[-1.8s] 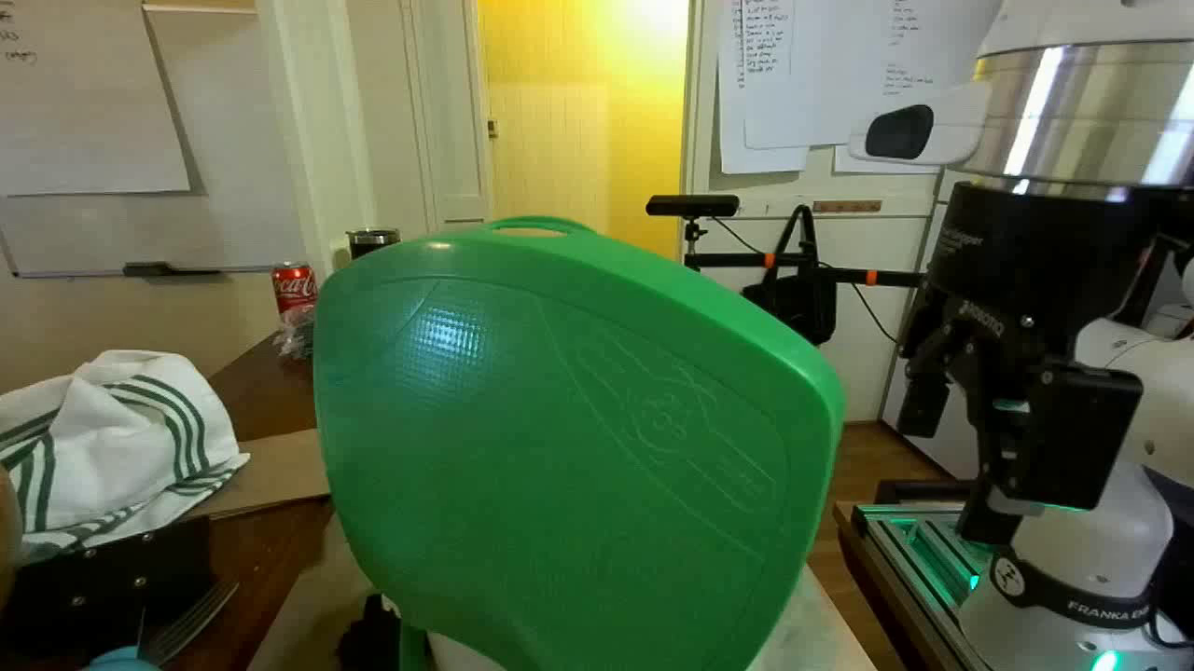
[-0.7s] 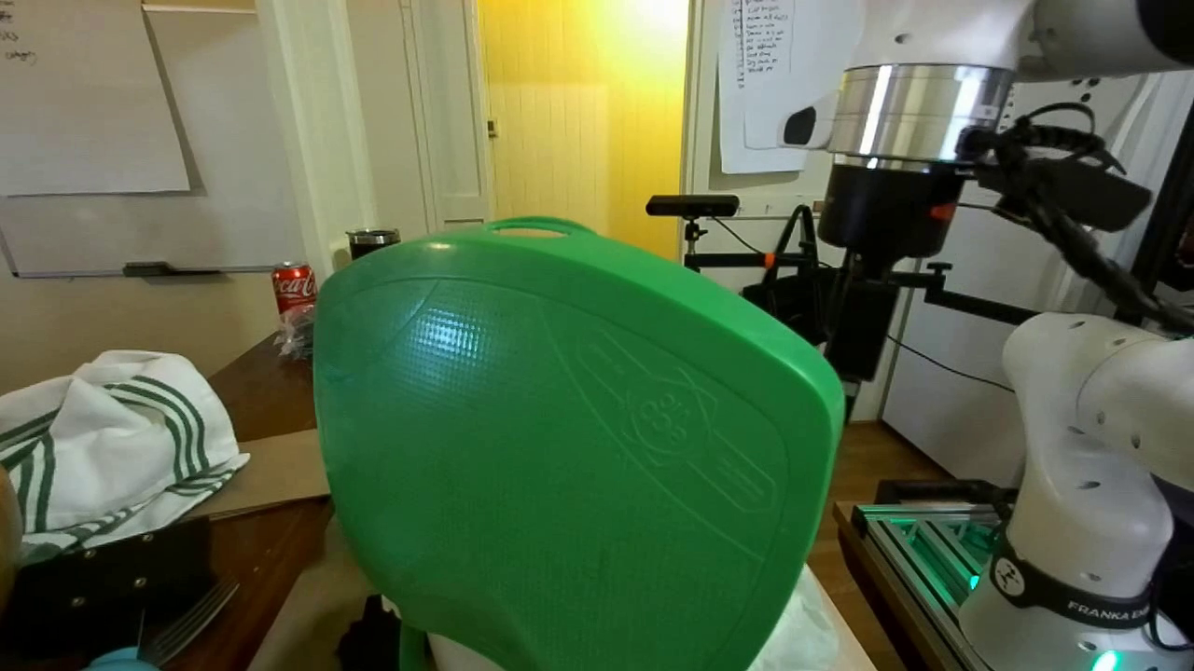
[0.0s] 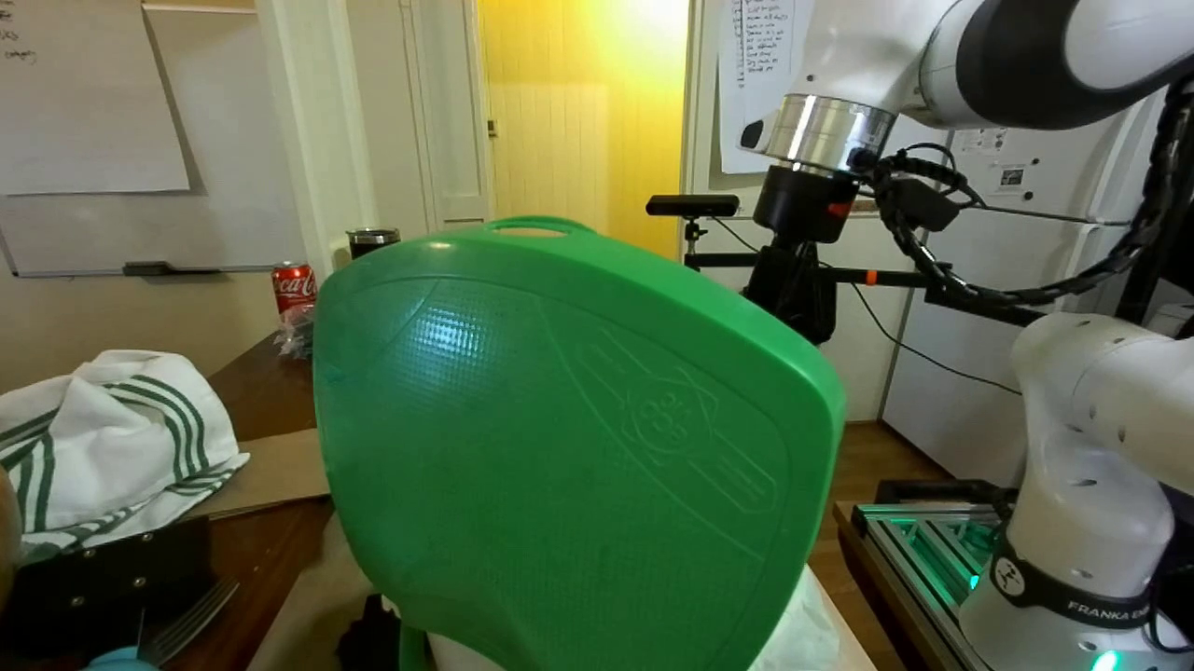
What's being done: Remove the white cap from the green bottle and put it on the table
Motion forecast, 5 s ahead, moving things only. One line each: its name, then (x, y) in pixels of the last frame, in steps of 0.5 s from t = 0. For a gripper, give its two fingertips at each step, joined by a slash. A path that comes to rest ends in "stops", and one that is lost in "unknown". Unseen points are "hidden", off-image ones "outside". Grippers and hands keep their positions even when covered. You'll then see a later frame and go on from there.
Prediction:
gripper: (756, 335)/(741, 361) (755, 332)/(740, 358) (715, 294)/(691, 314) (667, 299)/(647, 317) (643, 308)/(622, 328) (618, 312)/(595, 333) (608, 317)/(584, 338) (605, 318)/(580, 340) (600, 320)/(574, 341) (594, 331)/(578, 344) (592, 317)/(565, 337)

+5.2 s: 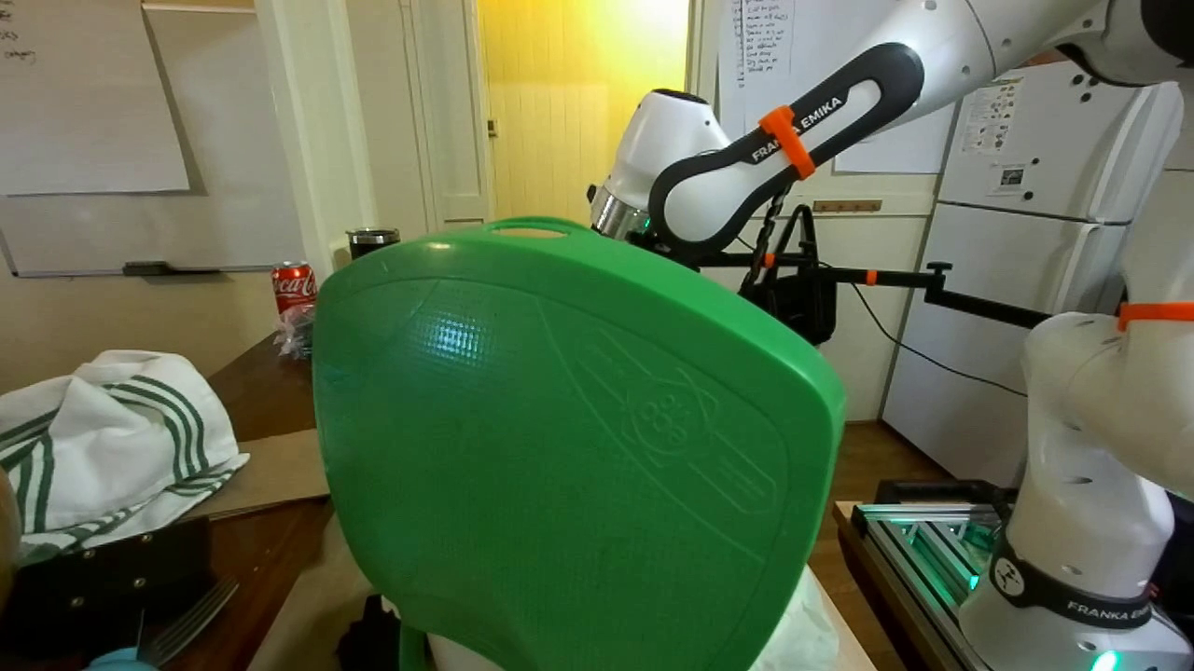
gripper: (589, 318)/(563, 338) (581, 334)/(567, 345) (579, 340)/(569, 349) (581, 334)/(564, 348) (584, 325)/(561, 344) (579, 332)/(563, 345) (575, 335)/(564, 345) (576, 334)/(564, 344) (585, 322)/(559, 343) (583, 331)/(563, 347) (578, 338)/(568, 347)

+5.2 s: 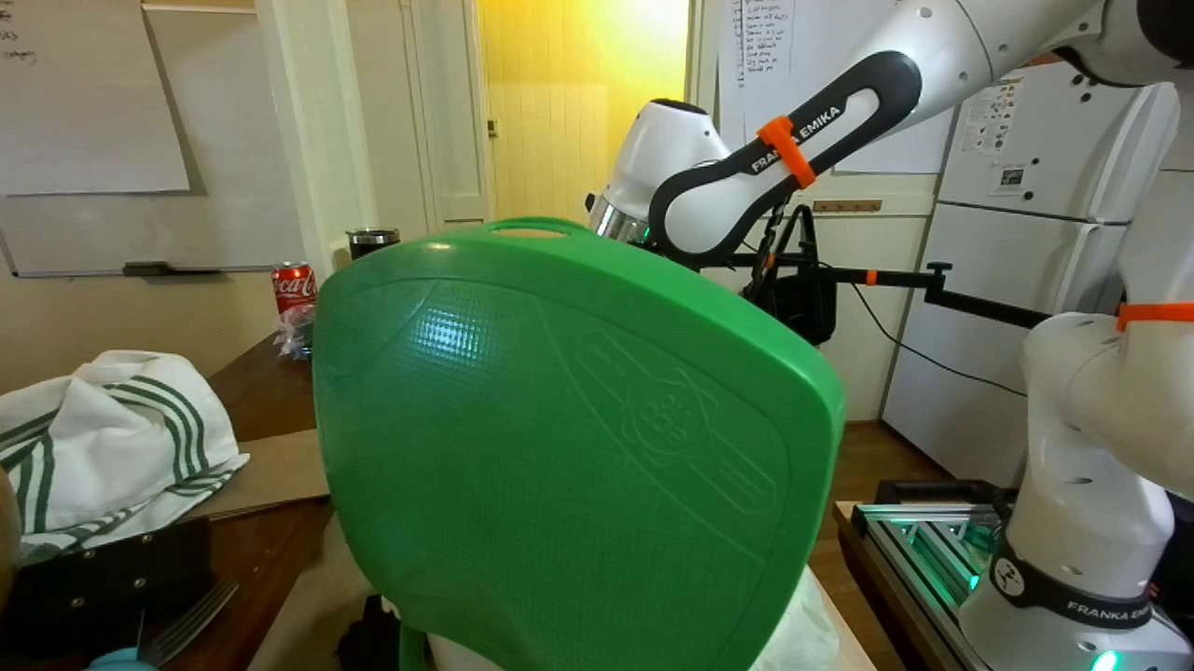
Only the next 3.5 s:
gripper: (578, 338)/(568, 346) (578, 333)/(568, 341) (581, 332)/(568, 344) (581, 324)/(566, 336) (587, 307)/(573, 318) (619, 295)/(597, 314) (631, 294)/(610, 314) (631, 294)/(610, 314)

